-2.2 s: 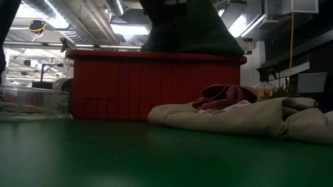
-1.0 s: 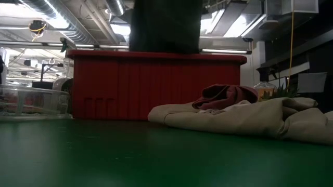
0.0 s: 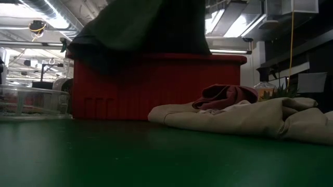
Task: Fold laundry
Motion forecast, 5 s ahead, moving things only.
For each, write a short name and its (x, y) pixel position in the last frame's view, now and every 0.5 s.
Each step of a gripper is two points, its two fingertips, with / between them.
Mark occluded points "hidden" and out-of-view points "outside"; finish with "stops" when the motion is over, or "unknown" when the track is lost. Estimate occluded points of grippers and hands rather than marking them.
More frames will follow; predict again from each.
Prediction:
left gripper: outside outside outside outside (157, 33)/(167, 27) (149, 32)/(158, 27) (155, 28)/(163, 23) (159, 28)/(168, 23) (155, 44)/(169, 39) (143, 46)/(159, 39) (133, 42)/(151, 34)

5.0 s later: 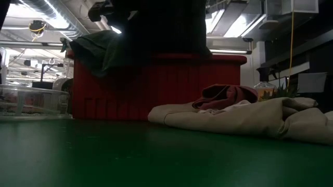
dark green cloth: (151, 36) (149, 34) (149, 34) (149, 35) (150, 36) (152, 36) (157, 37) (158, 41) (150, 48) (143, 54) (140, 67)
left gripper: (133, 42)/(151, 34) (121, 35)/(140, 30) (122, 36)/(143, 31) (113, 44)/(131, 39) (114, 48)/(129, 45) (116, 51)/(124, 50) (114, 49)/(118, 49) outside outside outside outside

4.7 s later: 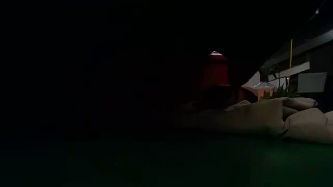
dark green cloth: (140, 57) (139, 73) (138, 83) (138, 83) (138, 83) (137, 84) (139, 81) (145, 73) (151, 65) (158, 71) (160, 83)
right gripper: outside outside outside outside (243, 55)/(253, 55) (242, 58)/(260, 61) (241, 60)/(264, 65) outside outside outside outside

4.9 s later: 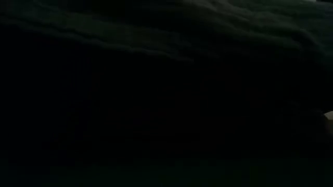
dark green cloth: (164, 75) (143, 112) (143, 112) (143, 112) (147, 108) (158, 100) (165, 95) (165, 90) (163, 90) (160, 93) (157, 96)

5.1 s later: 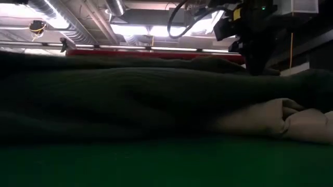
dark green cloth: (156, 96) (159, 102) (169, 108) stops
left gripper: outside outside outside outside outside (48, 67)/(58, 62) (54, 67)/(63, 63) (55, 91)/(64, 89) (43, 102)/(53, 100) (32, 100)/(40, 98) (27, 106)/(38, 104)
right gripper: (253, 76)/(257, 76) (254, 78)/(258, 78) (243, 70)/(253, 71) (245, 64)/(253, 65) (238, 45)/(246, 46) (224, 56)/(234, 56) (198, 90)/(207, 90) (194, 60)/(199, 60) (237, 38)/(263, 27) outside outside

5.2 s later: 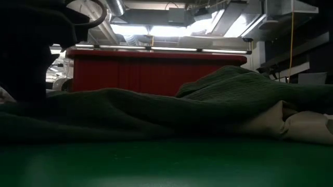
dark green cloth: (169, 108) (169, 108) (169, 108) (168, 108) (167, 107) (166, 107) (166, 109) (166, 111) (171, 114) (177, 118) (177, 118)
left gripper: (26, 112)/(40, 110) (27, 110)/(41, 108) (41, 92)/(51, 90) outside outside outside outside outside outside outside outside

